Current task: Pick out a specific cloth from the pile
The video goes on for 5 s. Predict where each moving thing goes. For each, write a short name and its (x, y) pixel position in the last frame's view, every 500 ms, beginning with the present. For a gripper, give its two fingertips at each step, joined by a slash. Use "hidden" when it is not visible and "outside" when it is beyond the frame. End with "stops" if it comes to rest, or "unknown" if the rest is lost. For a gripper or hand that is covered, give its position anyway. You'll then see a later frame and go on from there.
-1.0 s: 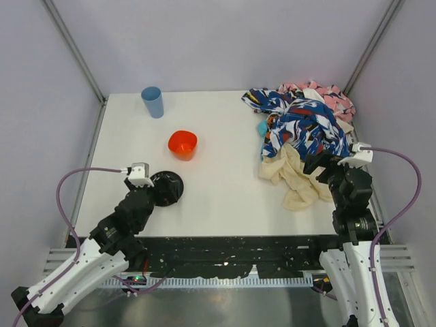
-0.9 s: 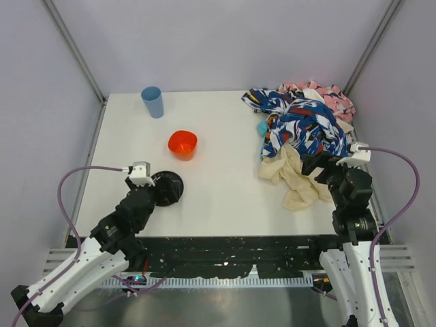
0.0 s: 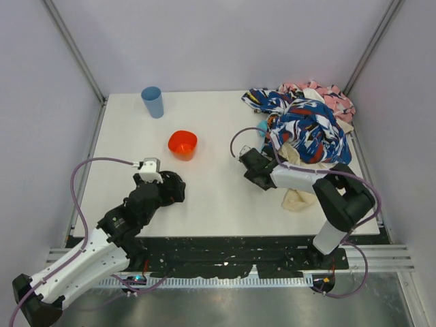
turquoise cloth: (268, 134) (269, 138) (269, 138) (269, 138) (270, 135) (275, 138) (279, 141) (277, 144) (274, 148) (211, 156) (166, 138)
blue, white and red patterned cloth: (302, 125) (308, 123) (308, 117) (310, 119) (310, 121) (313, 116) (325, 109) (328, 108) (329, 109) (323, 113) (318, 113)
cream cloth: (300, 176) (305, 174) (306, 175) (306, 176) (306, 175) (309, 173) (327, 163) (329, 163) (329, 165) (326, 168) (326, 167)
orange and black camouflage cloth: hidden (277, 149) (278, 142) (277, 139) (279, 126) (286, 123) (297, 123) (298, 126) (295, 129) (275, 142) (266, 151)
pink patterned cloth: (323, 101) (323, 101) (323, 101) (323, 101) (323, 101) (323, 99) (315, 96) stops
left gripper: (177, 178)/(183, 198) (179, 174)/(185, 194) (197, 139)/(207, 165) (212, 131)/(221, 159) (217, 118)/(225, 146) (236, 108)/(240, 136) (262, 112)/(268, 135) (270, 120)/(276, 137) (270, 134)/(274, 141) (226, 82)/(228, 86) (163, 61)/(165, 65)
right gripper: (247, 177)/(262, 189) (275, 153)/(283, 158) (299, 138)/(305, 139) (285, 144)/(297, 149) (258, 162)/(275, 177) (294, 135)/(300, 138) (315, 125)/(319, 127) (320, 125)/(323, 128) (320, 129)/(323, 132) (299, 139)/(306, 151) (288, 161)/(300, 170)

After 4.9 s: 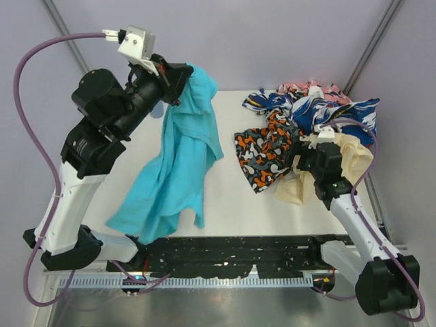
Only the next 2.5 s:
turquoise cloth: (174, 160) (146, 83) (138, 87) (133, 103) (128, 133) (133, 155)
left gripper: (191, 67)/(192, 72) (95, 46)/(100, 49) (88, 57)/(93, 61) (94, 73)/(99, 78) (107, 86)/(111, 92) (99, 80)/(121, 101)

